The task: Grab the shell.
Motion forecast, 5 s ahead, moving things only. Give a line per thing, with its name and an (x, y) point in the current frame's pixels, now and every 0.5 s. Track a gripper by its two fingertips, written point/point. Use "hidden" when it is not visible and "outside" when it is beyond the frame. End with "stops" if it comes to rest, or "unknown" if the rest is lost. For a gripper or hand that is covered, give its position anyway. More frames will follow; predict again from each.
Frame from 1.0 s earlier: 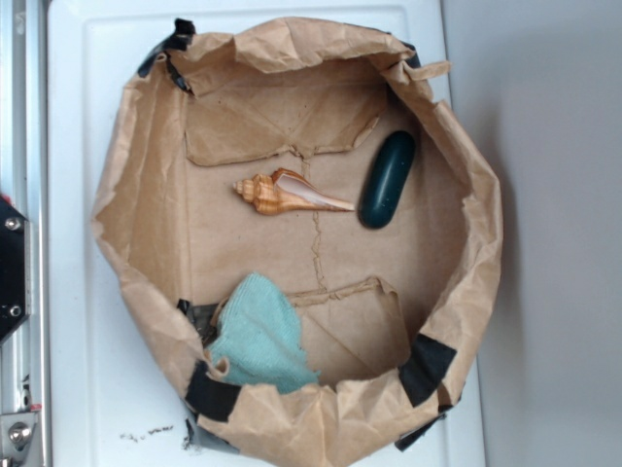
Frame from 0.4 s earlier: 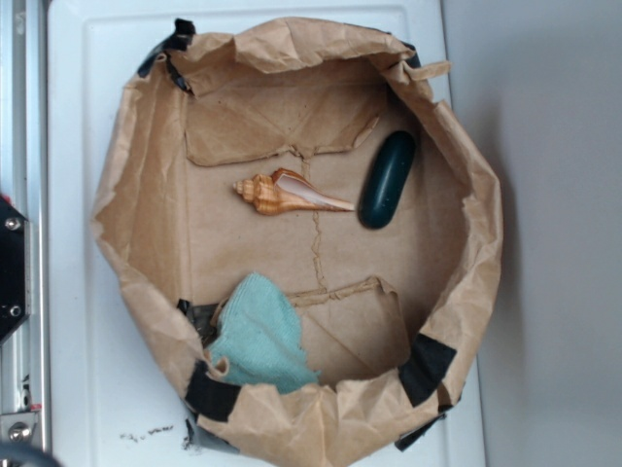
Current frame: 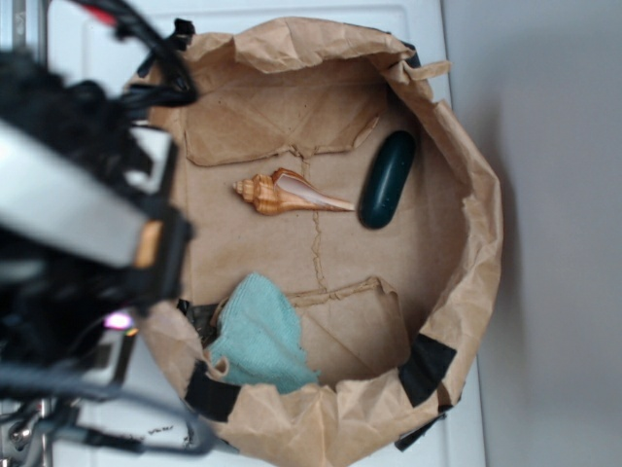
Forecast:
orange spiral seashell: (283, 194) (283, 194) (283, 194) (282, 195) (276, 202) stops
robot's right gripper: (159, 215)/(123, 357) (261, 156)/(235, 273) (291, 162)/(266, 270) (318, 171)/(296, 256) (312, 201)/(298, 254) (320, 222)/(314, 250) (293, 181)/(283, 222) (268, 151)/(243, 240) (269, 147)/(243, 243) (291, 174)/(262, 262) (282, 174)/(258, 257)

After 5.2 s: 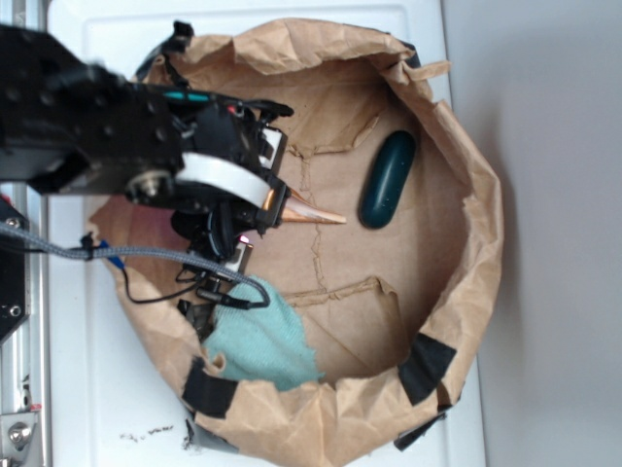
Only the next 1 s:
orange spiral seashell: (275, 204) (287, 216) (294, 224)
robot's right gripper: (277, 183)/(253, 262) (275, 206)/(259, 258) (273, 217)/(259, 260)

